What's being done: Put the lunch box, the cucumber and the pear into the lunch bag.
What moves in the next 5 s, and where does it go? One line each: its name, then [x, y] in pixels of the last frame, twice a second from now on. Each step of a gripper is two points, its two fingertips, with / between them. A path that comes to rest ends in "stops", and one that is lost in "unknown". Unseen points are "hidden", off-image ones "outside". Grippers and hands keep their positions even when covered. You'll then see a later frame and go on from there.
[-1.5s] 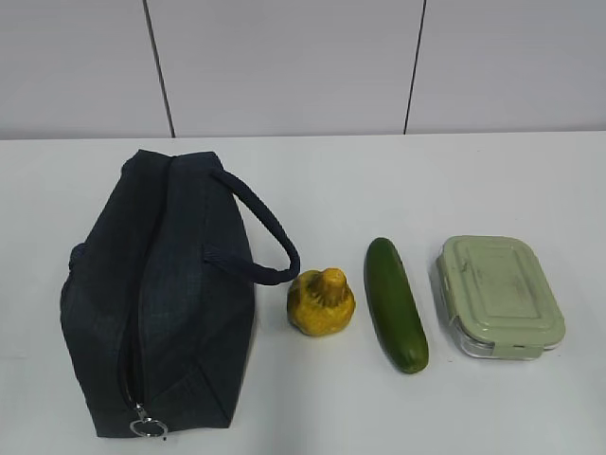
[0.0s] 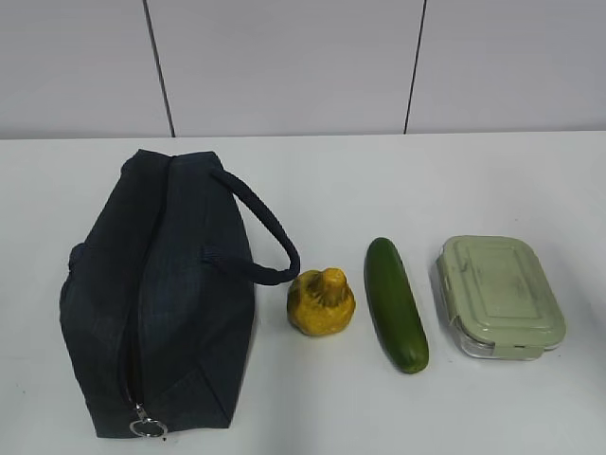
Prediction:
robot's right gripper: outside [573, 186]/[601, 190] [553, 199]/[569, 212] [556, 246]/[580, 266] [537, 273]/[568, 300] [525, 274]/[551, 299] [519, 284]/[540, 307] [521, 285]/[534, 301] [519, 281]/[533, 298] stops

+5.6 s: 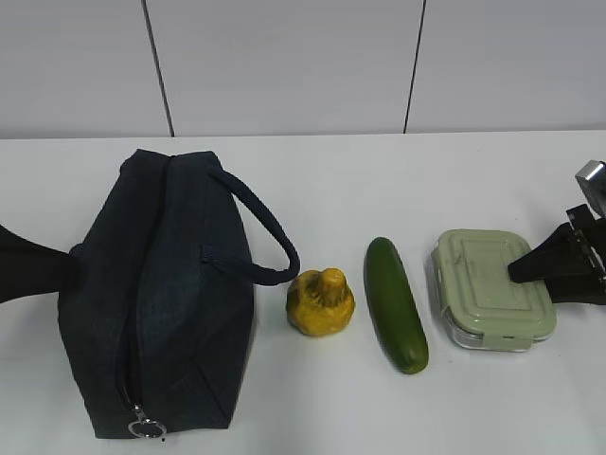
dark blue lunch bag: [161, 296] [161, 296] [168, 289] [171, 287] [174, 284] [180, 280] [187, 274] [194, 269] [208, 273] [222, 277] [223, 278]
green-lidded lunch box: [493, 289] [493, 289] [492, 286] [493, 254] [494, 221] [433, 172] [353, 119] [273, 65] [241, 83] [211, 103] [229, 156]
robot's left gripper: [45, 275]/[72, 270] [93, 302]/[117, 302] [119, 297]/[120, 297] [125, 285]/[126, 285] [126, 285]/[126, 284] [126, 283]/[126, 283] [133, 263]/[133, 263] [156, 258]/[156, 258] [194, 257]/[194, 257] stops
robot's right gripper: [516, 275]/[530, 292] [516, 275]/[530, 292] [515, 272]/[528, 289] [518, 257]/[533, 273] [520, 212]/[533, 230] [486, 166]/[498, 186] [407, 102]/[416, 127] [312, 38]/[322, 71] outside/[290, 37] [249, 92]/[261, 120] [255, 149]/[269, 171]

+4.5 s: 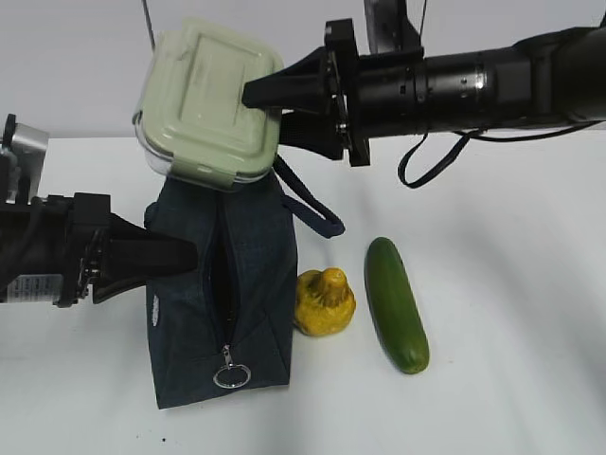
dark blue lunch bag: [223, 277] [223, 278] [226, 277] [232, 270] [231, 267] stops
green-lidded lunch box: [210, 104] [230, 158] [257, 212] [270, 242] [251, 247] [242, 259] [237, 266] stops
robot's right gripper: [249, 95]/[261, 123] [256, 152]/[270, 174] [286, 214]/[306, 225] [286, 219]/[308, 226] [244, 222]/[269, 226] [229, 227]/[265, 235] [271, 192]/[307, 188] [355, 163]/[386, 153] [405, 262]/[441, 249] [373, 285]/[412, 272] [373, 311]/[408, 299]

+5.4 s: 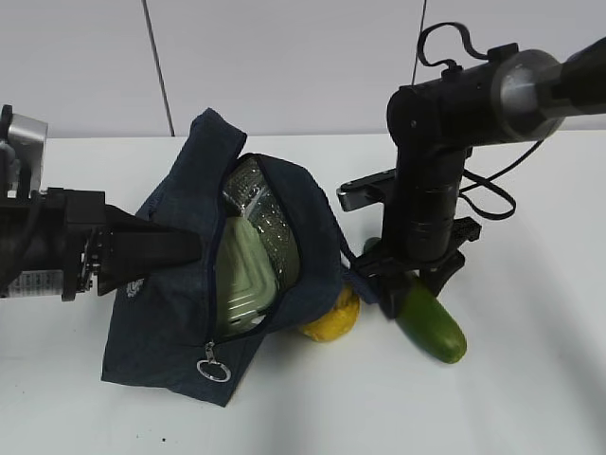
dark blue lunch bag: [227, 265] [227, 265] [227, 265] [227, 265] [227, 265] [225, 265] [210, 269] [193, 272] stops
green-lidded lunch box: [237, 267] [237, 267] [237, 267] [236, 267] [237, 266] [236, 267] [228, 271] [217, 273] stops
green cucumber: [414, 302] [418, 172] [289, 155] [264, 204] hidden hidden hidden hidden hidden hidden hidden
robot's left gripper: [198, 247]/[198, 247] [198, 247]/[198, 247] [198, 247]/[198, 247] [198, 247]/[198, 247] [200, 246]/[200, 246] [199, 246]/[199, 246] [191, 251]/[191, 251] [179, 255]/[179, 255] [180, 240]/[180, 240] stops
robot's right gripper: [391, 310]/[421, 297] [394, 187]/[427, 174] [266, 156]/[299, 160] [233, 206]/[265, 217] [208, 209]/[242, 226] [225, 196]/[262, 205] [304, 132]/[338, 122] [367, 201]/[395, 178] [349, 261]/[377, 238] [323, 280]/[357, 260] [311, 287]/[345, 271]

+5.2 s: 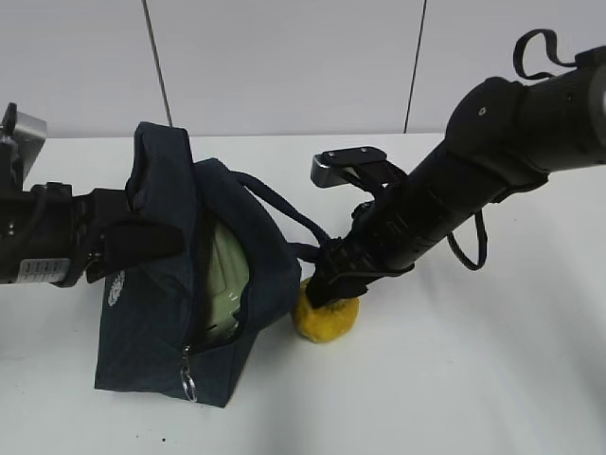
dark blue lunch bag: [192, 269] [192, 269] [192, 269] [192, 270] [192, 271] [192, 272] [193, 276] [193, 278] [192, 280] [198, 278] [209, 274]
yellow pear: [326, 309] [320, 305] [372, 317] [327, 276] [282, 235] [242, 215] [224, 276] [220, 289] [232, 275] [233, 279] [229, 290]
robot's left gripper: [181, 240]/[181, 240] [181, 240]/[181, 240] [181, 240]/[181, 240] [181, 240]/[181, 240] [181, 240]/[181, 240] [181, 240]/[181, 240] [182, 239]/[182, 239] [183, 239]/[183, 239] [183, 239]/[183, 239] [189, 237]/[189, 237] [194, 236]/[194, 236]
robot's right gripper: [312, 298]/[344, 282] [320, 294]/[337, 285] [371, 304]/[386, 292] [407, 229]/[423, 215] [319, 134]/[338, 127] [262, 205]/[279, 201] [227, 256]/[243, 248] [211, 262]/[225, 252] [194, 212]/[211, 201] [253, 214]/[276, 191] [289, 236]/[312, 210]

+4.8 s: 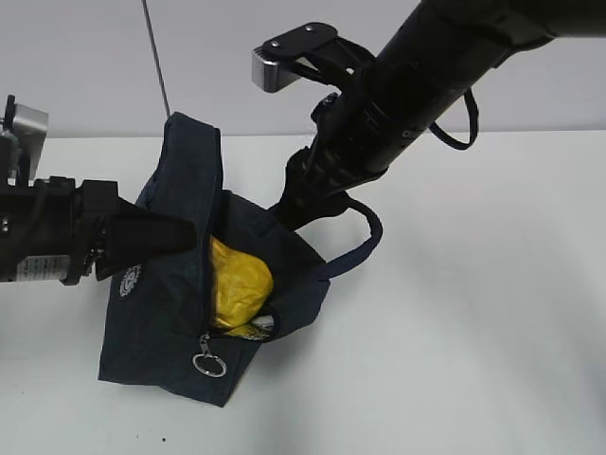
dark blue lunch bag: [206, 275] [213, 272] [215, 273] [217, 271] [222, 259] [224, 258] [223, 263] [223, 266] [223, 271] [219, 273] [215, 274]
green-lidded lunch box: hidden hidden hidden hidden [244, 251] [242, 261] [241, 268] [241, 270] [240, 273] [237, 277] [234, 279]
yellow pear: [233, 283] [224, 300] [224, 304] [231, 303] [276, 284] [299, 279] [297, 288] [298, 295] [295, 297] [283, 298] [278, 301]
robot's left gripper: [193, 235]/[193, 235] [199, 254]/[200, 253] [201, 274]/[202, 273] [201, 273]/[202, 272] [204, 229]/[206, 227] [209, 197]/[211, 195] [208, 218]/[209, 217] [207, 219]/[209, 218] [201, 250]/[203, 250] [184, 263]/[186, 262] [182, 261]/[185, 260]
robot's right gripper: [284, 220]/[308, 195] [291, 254]/[314, 228] [279, 275]/[304, 252] [286, 248]/[287, 247] [324, 212]/[324, 212] [335, 198]/[338, 195] [289, 231]/[323, 207] [302, 240]/[305, 238] [314, 233]/[315, 232] [317, 240]/[333, 229] [290, 251]/[320, 236]

